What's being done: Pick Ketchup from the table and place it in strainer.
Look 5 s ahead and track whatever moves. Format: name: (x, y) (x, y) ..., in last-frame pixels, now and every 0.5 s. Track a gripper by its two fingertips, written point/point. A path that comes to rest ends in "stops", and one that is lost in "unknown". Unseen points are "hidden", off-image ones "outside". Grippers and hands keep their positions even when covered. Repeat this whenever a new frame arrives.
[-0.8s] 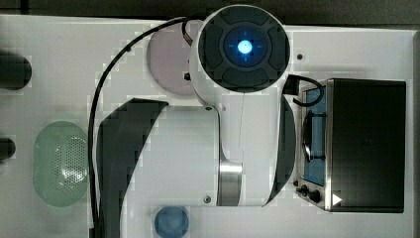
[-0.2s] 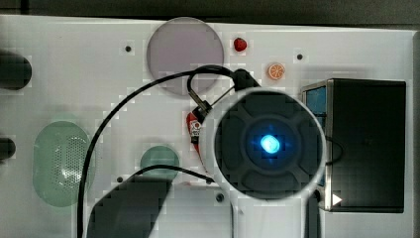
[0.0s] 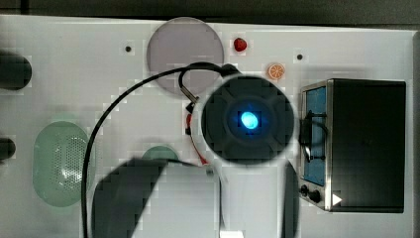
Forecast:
red ketchup bottle: (201, 136) hidden (201, 136) hidden hidden (204, 131) (189, 120) (130, 122) (80, 148) (68, 159) hidden
gripper: (236, 149)/(203, 117) (222, 135)/(191, 126) (221, 137)/(190, 138) (216, 139)/(188, 141) (214, 142)/(193, 143) (212, 135)/(193, 136) (203, 122)/(179, 122) (135, 126)/(108, 127) (76, 160)/(51, 159) (78, 166)/(47, 162) (89, 162)/(58, 156)

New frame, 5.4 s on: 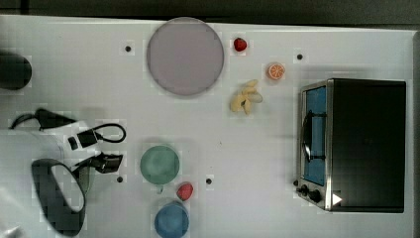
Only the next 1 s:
gripper: (113, 158)/(80, 144) (181, 136)/(144, 100) (287, 150)/(267, 106)

